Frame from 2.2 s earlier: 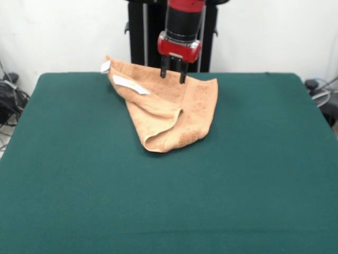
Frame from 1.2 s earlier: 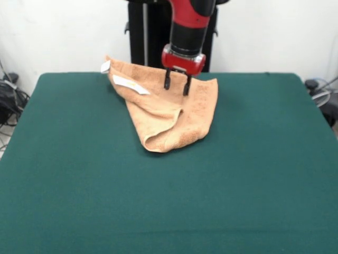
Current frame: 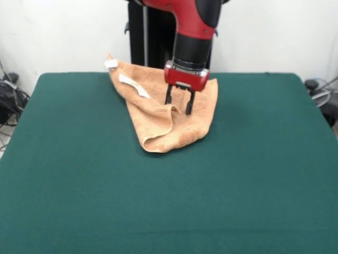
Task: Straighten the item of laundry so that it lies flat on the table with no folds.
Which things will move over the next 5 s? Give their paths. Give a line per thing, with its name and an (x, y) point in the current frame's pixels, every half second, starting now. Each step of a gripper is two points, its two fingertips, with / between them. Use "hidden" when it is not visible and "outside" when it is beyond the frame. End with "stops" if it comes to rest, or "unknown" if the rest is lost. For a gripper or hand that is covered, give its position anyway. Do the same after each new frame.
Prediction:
orange towel: (167, 104) (166, 103) (160, 104) (152, 105) stops
red robot gripper with black fingers: (167, 107)/(188, 114) (161, 111)/(183, 116) (137, 117)/(160, 122) (106, 131)/(131, 134) (88, 149)/(114, 149) (84, 162)/(110, 159) (86, 164)/(111, 159) (87, 165)/(112, 157) (87, 165)/(112, 154) (89, 165)/(113, 152) (107, 159)/(129, 146)

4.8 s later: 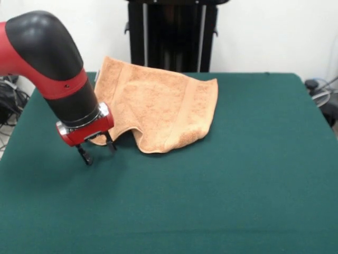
orange towel: (150, 105) (150, 105) (157, 101) (156, 101) (155, 101) (154, 101) (154, 101) (152, 102) (148, 105) stops
red robot gripper with black fingers: (90, 165)/(114, 152) (124, 152)/(145, 138) (161, 127)/(179, 112) (165, 124)/(183, 109) (161, 124)/(180, 109) (157, 115)/(176, 100) (153, 114)/(172, 100) (147, 121)/(167, 108) (130, 137)/(149, 124) (92, 167)/(117, 155) (73, 184)/(97, 170)

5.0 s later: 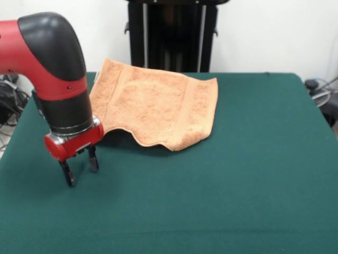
red robot gripper with black fingers: (72, 186)/(95, 171) (70, 180)/(95, 166) (56, 140)/(83, 126) (40, 93)/(69, 82) (52, 69)/(79, 59) (83, 69)/(106, 58) (105, 72)/(127, 63) (116, 82)/(137, 73) (124, 98)/(144, 90) (134, 111)/(153, 103) (138, 119)/(156, 111)

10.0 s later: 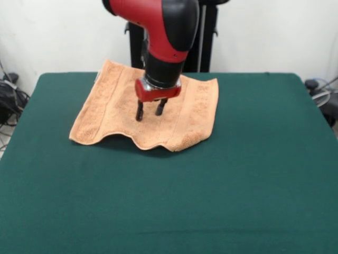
red robot gripper with black fingers: (139, 121)/(158, 115) (139, 119)/(158, 115) (138, 113)/(159, 115) (145, 108)/(166, 116) (161, 105)/(181, 116) (180, 100)/(202, 109) (185, 95)/(206, 104) (181, 105)/(202, 115) (181, 120)/(200, 131) (192, 125)/(208, 135) (200, 122)/(217, 132)

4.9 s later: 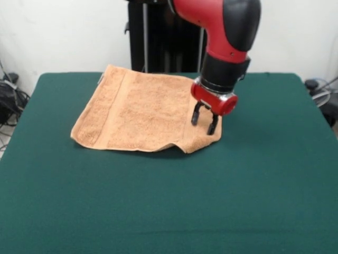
orange towel: (149, 112) (155, 113) stops
red robot gripper with black fingers: (194, 125)/(210, 135) (226, 110)/(245, 122) (252, 86)/(273, 97) (228, 105)/(248, 118) (192, 129)/(212, 142) (180, 140)/(200, 154) (167, 147)/(185, 162) (158, 151)/(175, 166) (154, 154)/(171, 170) (157, 155)/(174, 172) (168, 153)/(184, 168)

